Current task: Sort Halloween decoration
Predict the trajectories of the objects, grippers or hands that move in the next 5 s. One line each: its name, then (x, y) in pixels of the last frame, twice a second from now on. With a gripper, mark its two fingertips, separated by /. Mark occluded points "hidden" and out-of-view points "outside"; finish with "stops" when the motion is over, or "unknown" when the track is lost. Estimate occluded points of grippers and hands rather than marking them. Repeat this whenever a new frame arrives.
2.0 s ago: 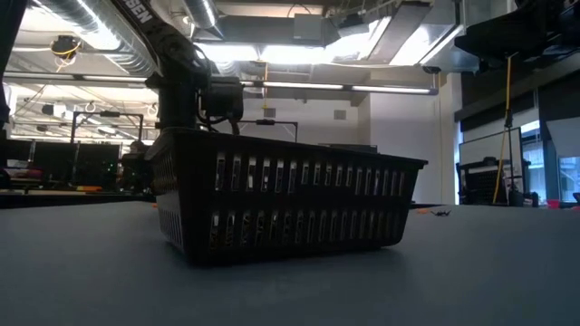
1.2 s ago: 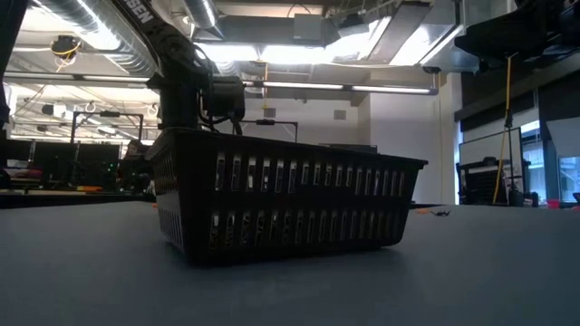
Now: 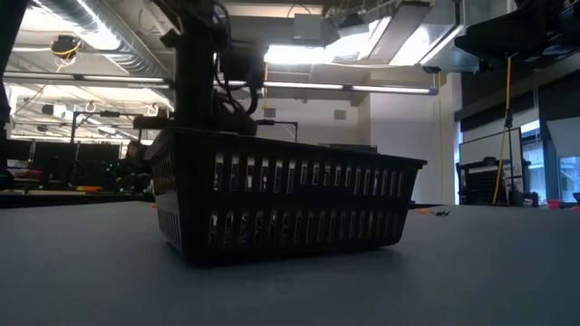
small orange decoration: (159, 206) (159, 206) (159, 206) (159, 206) (159, 206) (159, 206) (159, 206) (159, 206) hidden (125, 206) (125, 206)
left gripper: (196, 181)/(205, 181) (217, 145)/(226, 145) (274, 89)/(286, 82) (287, 94)/(311, 73) (234, 127)/(277, 109) (170, 153)/(231, 151) (153, 184)/(215, 185) (144, 200)/(203, 201) (149, 205)/(196, 206) (155, 205)/(190, 206) (151, 205)/(182, 206)

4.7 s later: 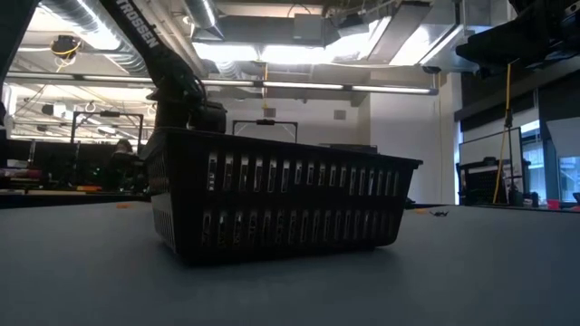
left gripper: (155, 205)/(188, 206) (148, 205)/(177, 206) (140, 206)/(163, 207) (132, 207)/(147, 208) (131, 207)/(139, 207) (153, 196)/(159, 196) (204, 180)/(212, 179) (266, 169)/(275, 167) (300, 149)/(311, 142) (292, 113)/(303, 100) (274, 77)/(286, 59)

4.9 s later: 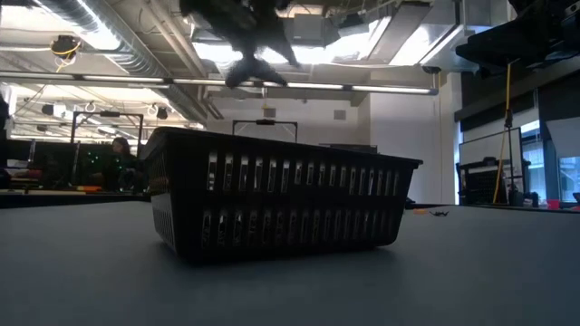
left gripper: (285, 85)/(297, 66) (230, 44)/(243, 30) (197, 20)/(210, 10) (197, 20)/(208, 13) (196, 22)/(206, 13) (192, 30)/(195, 14) (187, 40)/(183, 18) (176, 52)/(171, 33) (164, 65)/(159, 49) (159, 79)/(153, 65) (161, 89)/(155, 76)
right gripper: (456, 51)/(469, 39) (455, 48)/(467, 36) (454, 43)/(466, 32) (451, 39)/(463, 30) (442, 54)/(453, 43) (440, 56)/(450, 45) (437, 58)/(447, 47) (432, 62)/(442, 52) (426, 66)/(437, 58) (424, 76)/(432, 73) (421, 111)/(425, 114)

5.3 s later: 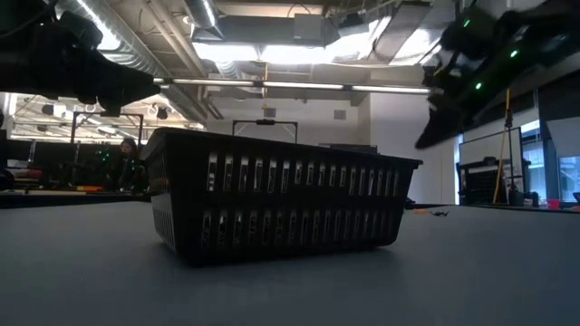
black toy spider: (440, 214) (440, 214) (437, 213) (446, 214) (455, 216) (456, 216) (455, 214) (413, 171) (364, 54) hidden hidden
right gripper: (416, 146)/(420, 148) (440, 204)/(447, 203) (434, 215)/(440, 214) (425, 205)/(431, 205) (417, 195)/(422, 197) (454, 216)/(459, 212) (452, 217)/(457, 216) (411, 173)/(415, 173) (358, 62)/(362, 56) (276, 86)/(286, 69) (319, 92)/(324, 91)

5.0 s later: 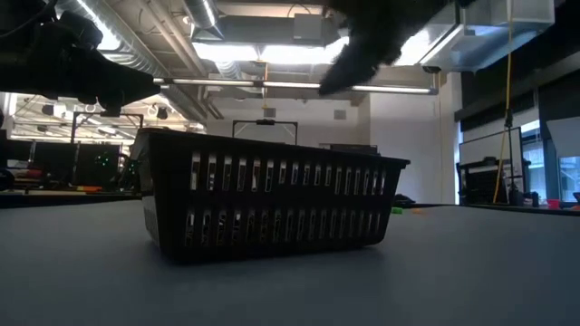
small orange decoration: (419, 211) (418, 211) (417, 211) (416, 211) (375, 166) (339, 121) hidden hidden hidden hidden hidden
right gripper: (319, 92)/(324, 91) (351, 133)/(356, 131) (382, 173)/(387, 171) (414, 214)/(419, 211) (377, 168)/(381, 165) (340, 124)/(344, 120) (314, 119)/(321, 124) (343, 142)/(350, 146) (362, 168)/(371, 169) (376, 193)/(387, 193) (387, 214)/(399, 212)

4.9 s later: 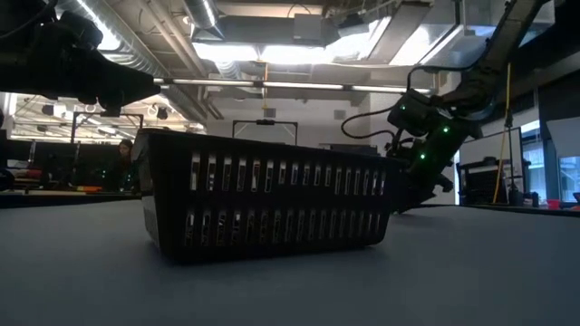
small green decoration: (396, 211) hidden hidden hidden hidden (329, 105) (333, 103) hidden hidden hidden hidden
right gripper: (388, 214)/(400, 212) (386, 213)/(396, 211) (384, 212)/(391, 210) (380, 207)/(386, 205) (362, 177)/(367, 175) (319, 94)/(322, 97) (323, 84)/(328, 87) (339, 61)/(349, 54) (382, 69)/(389, 64) (425, 77)/(430, 74) (441, 82)/(445, 81)

